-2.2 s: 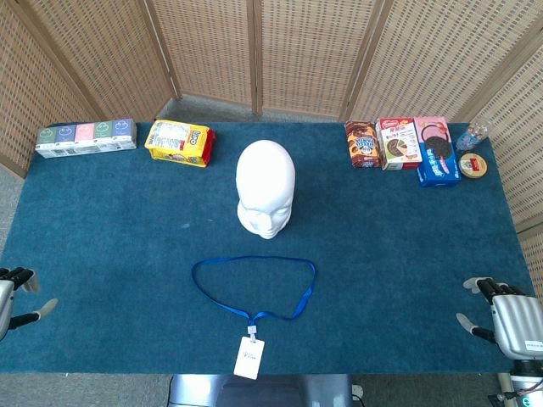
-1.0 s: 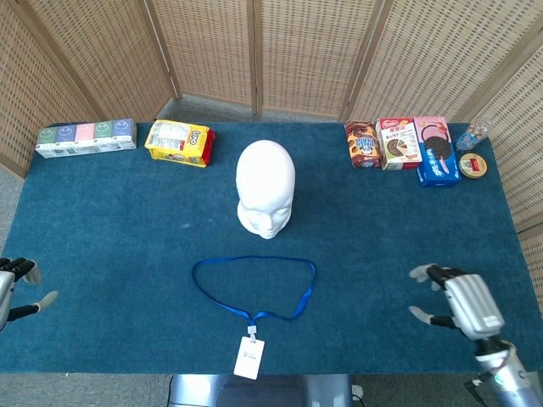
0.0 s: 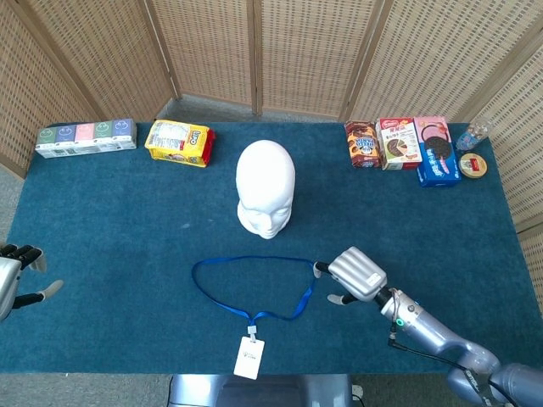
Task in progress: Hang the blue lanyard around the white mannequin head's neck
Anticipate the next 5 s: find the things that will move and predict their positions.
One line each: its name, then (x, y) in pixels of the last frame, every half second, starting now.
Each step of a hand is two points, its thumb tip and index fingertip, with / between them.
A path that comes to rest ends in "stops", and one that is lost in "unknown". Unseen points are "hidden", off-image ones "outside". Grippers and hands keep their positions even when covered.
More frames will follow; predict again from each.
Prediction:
left robot hand: (62, 282)/(43, 270) (67, 280)/(50, 268) stops
right robot hand: (328, 297)/(317, 276) (316, 288)/(310, 275) (315, 282)/(310, 272) (314, 280)/(309, 272) (314, 282)/(310, 274) (317, 283)/(312, 276) (319, 285)/(313, 278) (316, 286)/(311, 279) stops

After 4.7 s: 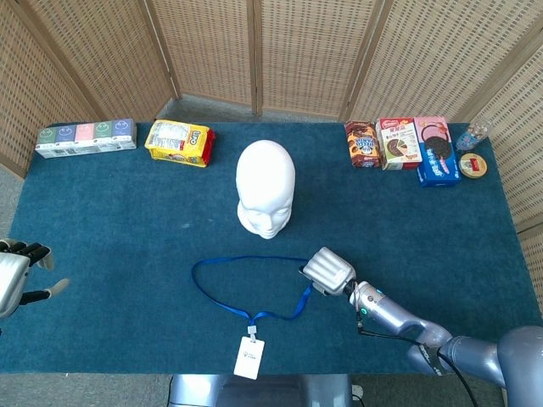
left robot hand: (68, 280)/(52, 269) (70, 280)/(53, 269) (86, 278)/(74, 263) (111, 284)/(102, 267) (138, 290)/(132, 276) (158, 289)/(153, 281) (170, 287)/(167, 279) (181, 286)/(181, 278) (188, 288)/(192, 278) (193, 289)/(200, 278) (196, 289)/(204, 277)

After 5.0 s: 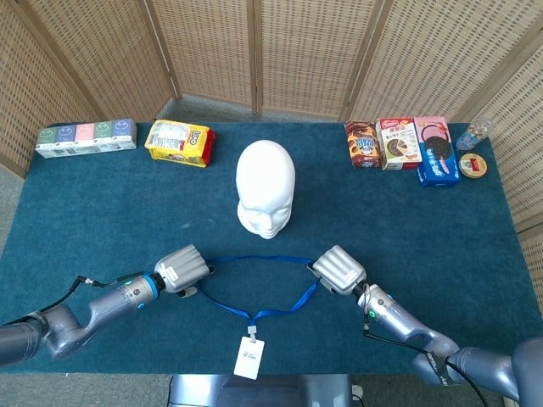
left robot hand: (196, 289)/(204, 277) (196, 291)/(204, 278) (198, 290)/(202, 280) (199, 288)/(202, 280) (199, 286)/(202, 280) (199, 285)/(202, 280) (201, 286)/(205, 278) (206, 286)/(214, 273) (209, 289)/(214, 271) (205, 290)/(210, 274) (201, 283)/(209, 275)

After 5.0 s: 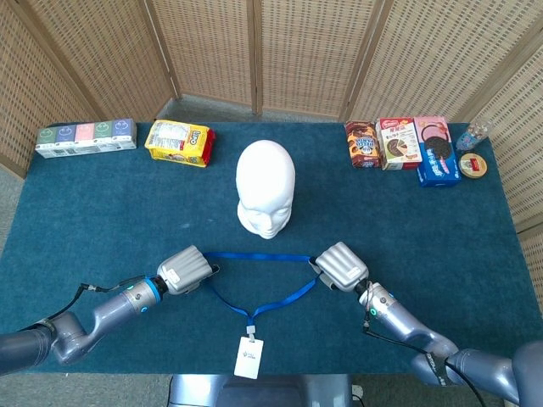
blue lanyard with badge: (257, 309) (258, 309) (259, 308) (259, 308) (258, 307) (257, 305) (254, 298) (254, 279) (251, 252) (249, 219) (249, 204)
left robot hand: (201, 283)/(209, 275) (204, 282)/(211, 275) (206, 281)/(211, 275) (207, 281)/(211, 276) (206, 280)/(210, 276) (202, 276)/(204, 273) (196, 271)/(198, 267) (190, 261)/(192, 257) (182, 246)/(184, 241) (172, 217)/(174, 212) (168, 193)/(169, 187)
right robot hand: (320, 276)/(318, 273) (322, 276)/(320, 272) (322, 275)/(320, 272) (323, 275)/(321, 271) (323, 274)/(322, 271) (321, 273)/(320, 270) (318, 271)/(317, 267) (319, 263)/(318, 259) (320, 247)/(319, 242) (324, 217)/(324, 211) (328, 197)/(328, 191)

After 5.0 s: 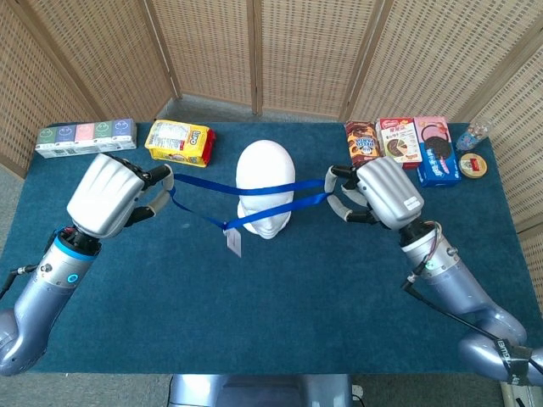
blue lanyard with badge: (249, 204) (252, 197) (266, 189) (275, 191) (281, 188) (278, 184) (273, 178) (269, 173) (268, 170) (265, 171) (262, 172)
left robot hand: (168, 193)/(169, 187) (167, 187)/(168, 182) (180, 188)/(181, 184) (193, 190)/(194, 185) (202, 185)/(203, 181) (197, 177)/(199, 173) (194, 171)/(196, 167) (189, 165)/(192, 160) (188, 163)/(191, 158) (190, 165)/(193, 160) (194, 163)/(197, 158)
right robot hand: (328, 197)/(328, 191) (337, 185)/(337, 179) (353, 176)/(353, 170) (360, 171)/(360, 165) (366, 166)/(367, 161) (362, 157)/(363, 152) (354, 150)/(354, 145) (349, 142)/(350, 137) (347, 138)/(348, 132) (340, 139)/(341, 134) (331, 141)/(332, 136)

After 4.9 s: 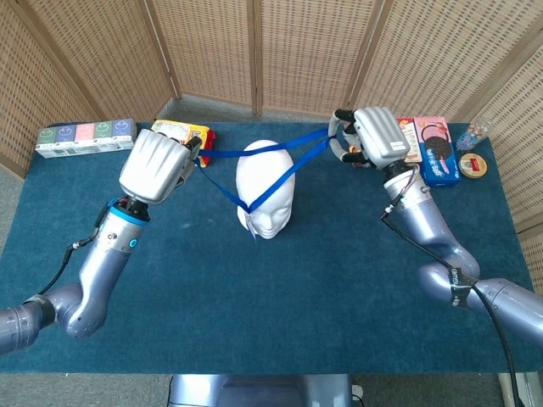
blue lanyard with badge: (261, 172) (265, 171) (266, 172) (265, 175) (264, 176) (264, 178) (265, 182) (277, 203) (286, 222) stops
left robot hand: (193, 163)/(196, 158) (197, 163)/(200, 157) (198, 166)/(202, 161) (196, 170)/(200, 165) (195, 173)/(198, 167) (194, 176)/(198, 170) (193, 181)/(197, 169) (190, 186)/(195, 168) (188, 187)/(191, 168) (185, 194)/(174, 174) (169, 205)/(148, 186)
right robot hand: (331, 141)/(332, 136) (334, 140)/(335, 135) (336, 142)/(336, 137) (337, 145)/(337, 139) (336, 146)/(336, 141) (336, 148)/(336, 144) (335, 150)/(335, 145) (330, 151)/(334, 145) (327, 145)/(333, 138) (343, 139)/(345, 133) (378, 142)/(377, 137)

